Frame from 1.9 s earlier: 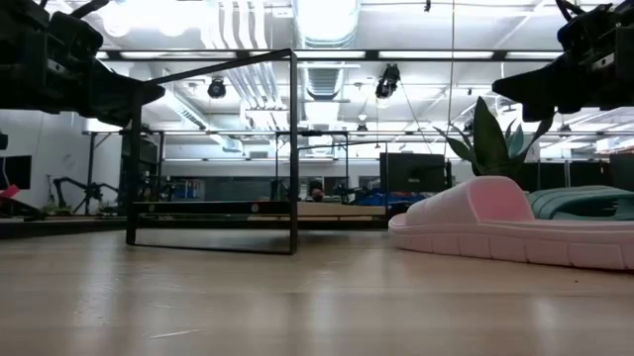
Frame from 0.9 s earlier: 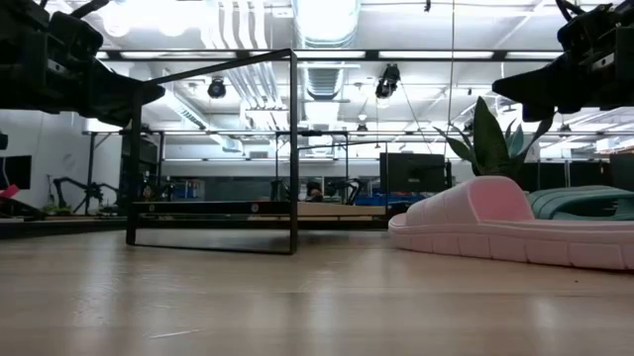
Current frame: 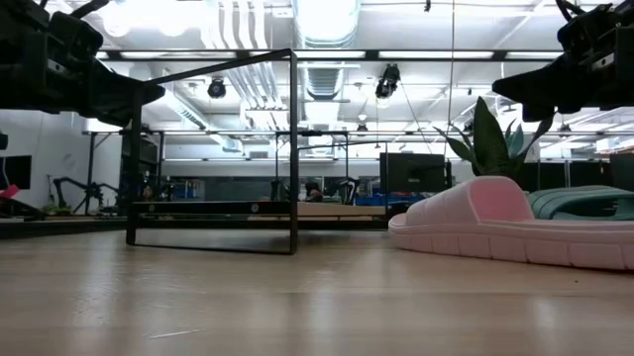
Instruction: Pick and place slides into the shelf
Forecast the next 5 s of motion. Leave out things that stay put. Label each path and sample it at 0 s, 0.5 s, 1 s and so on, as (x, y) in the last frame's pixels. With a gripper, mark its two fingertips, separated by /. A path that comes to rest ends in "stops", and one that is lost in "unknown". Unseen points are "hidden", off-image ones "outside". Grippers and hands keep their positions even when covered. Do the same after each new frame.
robot's left gripper: (162, 89)/(162, 89) (162, 89)/(162, 89) (162, 89)/(162, 89) (162, 89)/(162, 89) (162, 89)/(162, 89) (162, 89)/(162, 89) (162, 89)/(162, 89) (162, 89)/(162, 89) (162, 81)/(162, 81) (158, 57)/(158, 57) (161, 37)/(156, 31)
robot's right gripper: (493, 88)/(493, 88) (493, 88)/(493, 88) (493, 88)/(493, 88) (493, 88)/(493, 88) (493, 88)/(493, 88) (493, 88)/(493, 88) (493, 88)/(493, 88) (493, 88)/(493, 88) (493, 88)/(493, 88) (492, 70)/(492, 70) (482, 62)/(478, 66)

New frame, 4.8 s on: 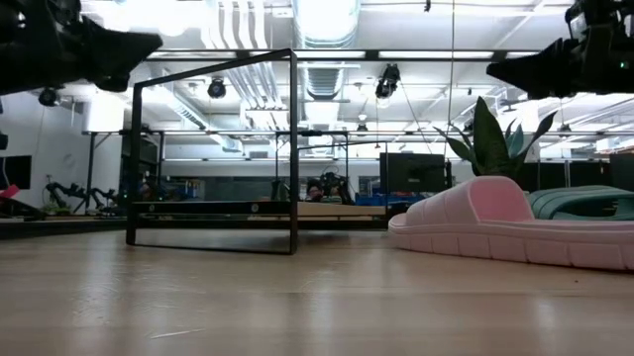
pink slide sandal: (515, 227) (515, 227) (515, 227) (515, 227) (515, 227) (515, 227) (512, 213) (503, 176) (495, 139) (438, 73) (366, 78)
robot's left gripper: (155, 37)/(154, 36) (162, 21)/(155, 7) (170, 28)/(163, 15) (171, 29)/(165, 17) stops
robot's right gripper: (487, 69)/(486, 70) (467, 56)/(461, 61) (445, 94)/(440, 96) (475, 83)/(454, 87) (528, 141)/(490, 141) (498, 190)/(471, 177) (490, 201)/(467, 187) (473, 193)/(471, 192) (448, 144)/(447, 144) (393, 54)/(393, 53) (335, 72)/(335, 71)

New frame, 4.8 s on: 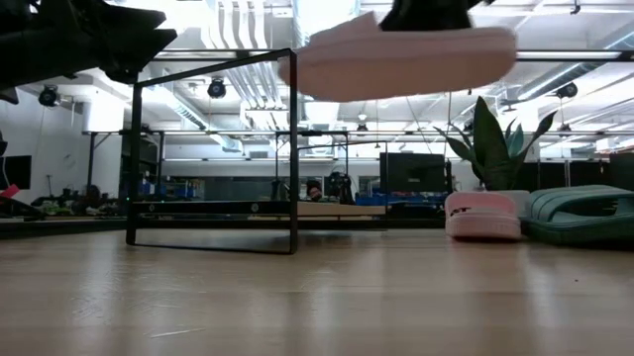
pink slide sandal: (395, 59) (333, 100) (284, 131) (268, 141) (267, 147) (266, 172) (252, 182) stops
robot's left gripper: (171, 30)/(164, 16) (169, 33)/(162, 19) (169, 32)/(162, 19) (172, 42)/(165, 29) stops
robot's right gripper: (360, 53)/(360, 53) (309, 86)/(309, 85) (263, 118)/(263, 118) (254, 119)/(254, 119) (253, 129)/(254, 128) (253, 137)/(254, 127) (269, 146)/(267, 134) (322, 109)/(313, 104) (374, 139)/(352, 127) (363, 181)/(343, 161) (355, 191)/(336, 169)

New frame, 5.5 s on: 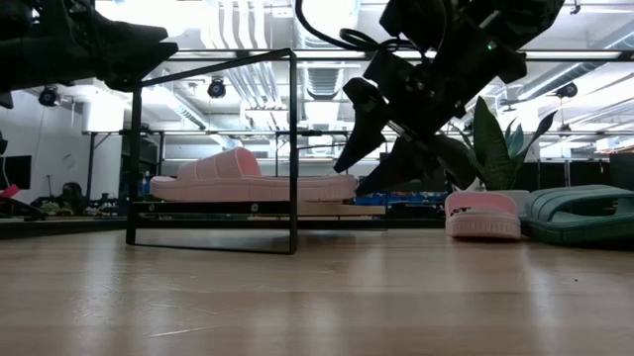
pink slide sandal: (252, 182) (252, 182) (254, 180) (247, 172) (247, 171) (244, 175) (239, 177) (235, 177) stops
robot's right gripper: (355, 193)/(337, 173) (349, 203)/(336, 188) (340, 191)/(335, 184) (334, 174)/(329, 167) (322, 157)/(319, 151) (308, 184)/(305, 177) (311, 183)/(307, 175) (313, 184)/(308, 177) (317, 188)/(305, 170) (328, 161)/(315, 146) (378, 101)/(371, 90)

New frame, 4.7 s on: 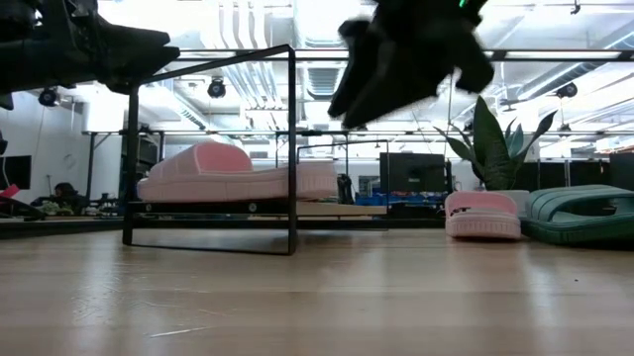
pink slide sandal: (482, 216) (482, 216) (482, 216) (482, 216) (482, 216) (482, 216) (482, 216) (477, 210) (455, 161) (413, 111) (365, 122)
robot's right gripper: (343, 126)/(330, 116) (404, 107)/(399, 97) (430, 157)/(431, 146) (462, 186)/(458, 176) (475, 193)/(469, 181) (480, 198)/(475, 186) (474, 211)/(469, 197) (456, 193)/(456, 192) (426, 151)/(426, 150) (372, 86)/(372, 86) (325, 104)/(325, 103)

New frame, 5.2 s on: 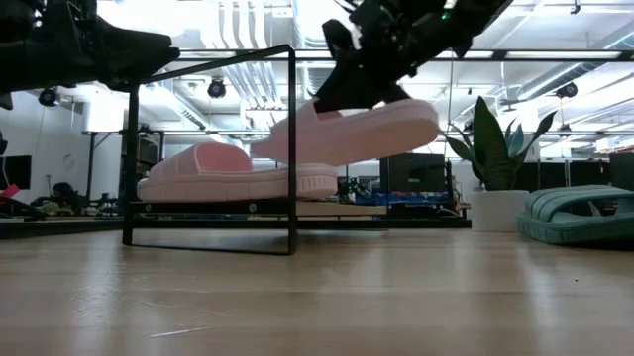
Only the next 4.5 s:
pink slide sandal: (345, 133) (333, 150) (320, 169) (310, 168) (299, 171) (296, 175) (295, 179) stops
robot's right gripper: (310, 108)/(310, 108) (295, 126)/(294, 126) (280, 142)/(280, 141) (275, 140)/(275, 140) (260, 146)/(259, 146) (255, 147)/(254, 147) (258, 153)/(253, 146) (258, 150)/(249, 137) (278, 113)/(269, 106) (337, 28)/(330, 31)

